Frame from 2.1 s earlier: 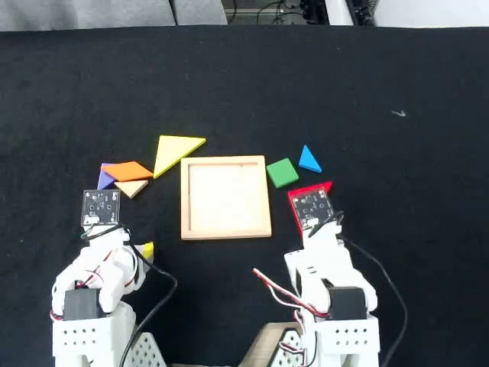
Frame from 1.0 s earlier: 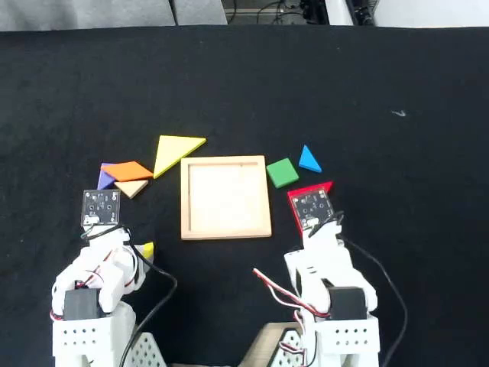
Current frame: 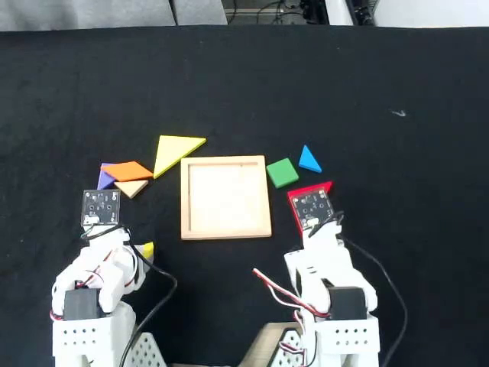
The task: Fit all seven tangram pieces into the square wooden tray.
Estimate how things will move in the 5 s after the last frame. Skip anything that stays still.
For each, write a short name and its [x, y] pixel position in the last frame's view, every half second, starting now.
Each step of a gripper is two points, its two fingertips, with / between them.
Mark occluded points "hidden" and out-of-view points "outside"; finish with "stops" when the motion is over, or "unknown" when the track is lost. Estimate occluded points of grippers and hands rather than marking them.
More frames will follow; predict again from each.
left gripper: [150, 245]/[153, 243] [150, 245]/[153, 243] [150, 245]/[153, 243] [150, 245]/[153, 243] [150, 245]/[153, 243] [150, 245]/[153, 243] [150, 245]/[153, 243] [150, 245]/[153, 243] [150, 245]/[153, 243] [150, 245]/[153, 243] [141, 203]/[147, 200]

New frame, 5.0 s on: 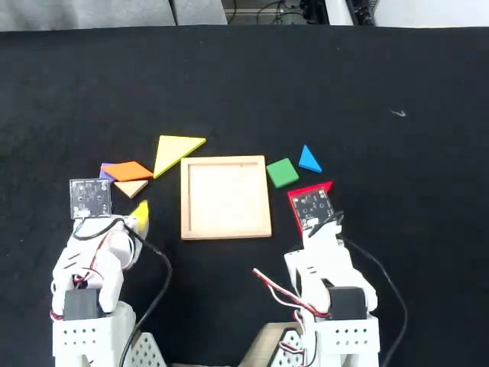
left gripper: [141, 203]/[147, 200] [143, 211]/[148, 208] [149, 200]/[154, 197] [152, 193]/[157, 190] [149, 192]/[155, 189] stops
right gripper: [294, 249]/[300, 248] [294, 249]/[300, 248] [294, 233]/[300, 231] [298, 211]/[304, 210] [308, 183]/[315, 182] [315, 159]/[322, 158] [307, 151]/[313, 149] [300, 158]/[307, 156] [304, 164]/[313, 161] [311, 180]/[320, 176] [311, 205]/[323, 199]

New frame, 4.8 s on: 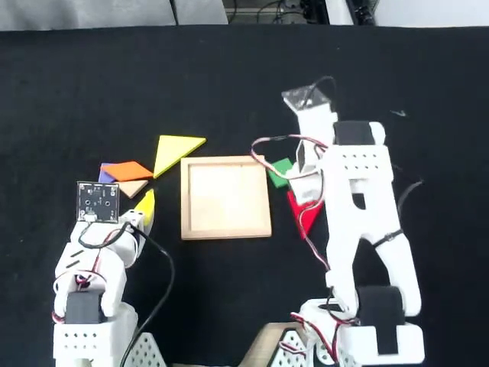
large red triangle: [308, 204] [308, 204] hidden hidden [303, 199] [303, 199] [302, 213] [301, 220] stops
right gripper: [312, 197]/[323, 192] [309, 216]/[324, 209] [300, 223]/[318, 214] [293, 221]/[310, 210] [323, 196]/[338, 187] [324, 197]/[339, 188] [325, 205]/[339, 196] [338, 216]/[351, 204] [322, 224]/[335, 207] [307, 228]/[320, 208] [305, 228]/[318, 208]

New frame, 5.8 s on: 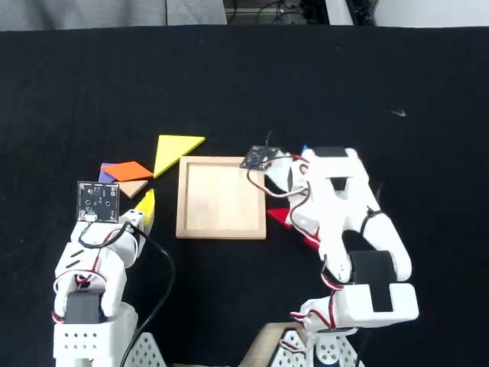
large red triangle: [301, 221] [303, 219] [304, 218] [304, 218] [304, 218] [304, 218] [304, 218] [304, 217] [299, 205] [279, 194] [244, 201]
left gripper: [147, 192]/[153, 189] [147, 192]/[153, 189] [147, 192]/[153, 189] [147, 192]/[153, 189] [147, 192]/[153, 189] [147, 192]/[153, 189] [147, 192]/[153, 189] [147, 192]/[153, 189] [147, 192]/[153, 189] [138, 196]/[144, 193] [116, 205]/[121, 202]
right gripper: [303, 226]/[316, 208] [301, 219]/[314, 206] [302, 215]/[317, 203] [299, 216]/[319, 205] [294, 220]/[319, 210] [290, 222]/[318, 213] [290, 219]/[317, 211] [291, 214]/[317, 208] [288, 202]/[313, 195] [271, 193]/[291, 182] [242, 206]/[252, 187]

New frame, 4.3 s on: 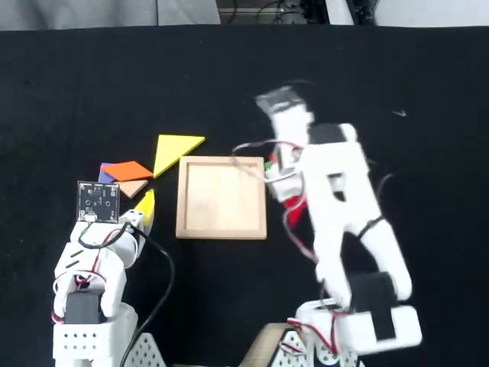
large red triangle: [293, 191] [258, 198] [223, 205] [212, 209] [217, 212] [222, 216] stops
left gripper: [147, 192]/[153, 189] [125, 201]/[130, 198] [102, 210]/[108, 207] [93, 214]/[99, 211] [93, 214]/[99, 211] [93, 214]/[99, 211] [93, 213]/[98, 210] [92, 212]/[97, 209] [93, 211]/[98, 208] stops
right gripper: [282, 188]/[307, 180] [254, 201]/[268, 185] [225, 214]/[228, 191] [218, 214]/[219, 189] [225, 206]/[230, 183] [232, 198]/[241, 177] [236, 190]/[248, 169] [240, 181]/[254, 161] [254, 184]/[271, 167] [276, 198]/[295, 187] [290, 217]/[306, 211]

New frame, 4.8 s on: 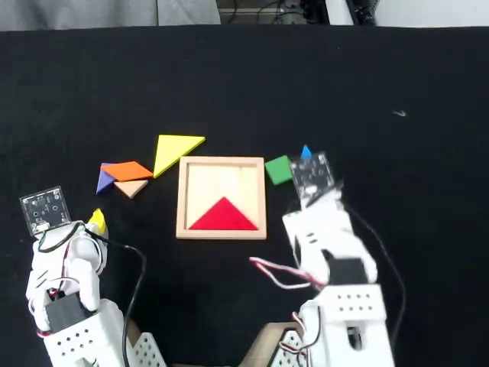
left gripper: [94, 211]/[99, 208] [98, 210]/[103, 207] [102, 210]/[108, 207] [104, 209]/[109, 206] [106, 209]/[112, 206] [112, 208]/[117, 205] [113, 210]/[119, 207] [115, 212]/[120, 209] [131, 220]/[136, 218] stops
right gripper: [290, 209]/[306, 203] [291, 229]/[305, 224] [292, 249]/[303, 245] [293, 253]/[303, 249] [293, 253]/[303, 249] [294, 245]/[305, 241] [298, 206]/[318, 198] [303, 166]/[331, 156] [299, 175]/[320, 170] [303, 171]/[325, 166] [297, 175]/[319, 171]

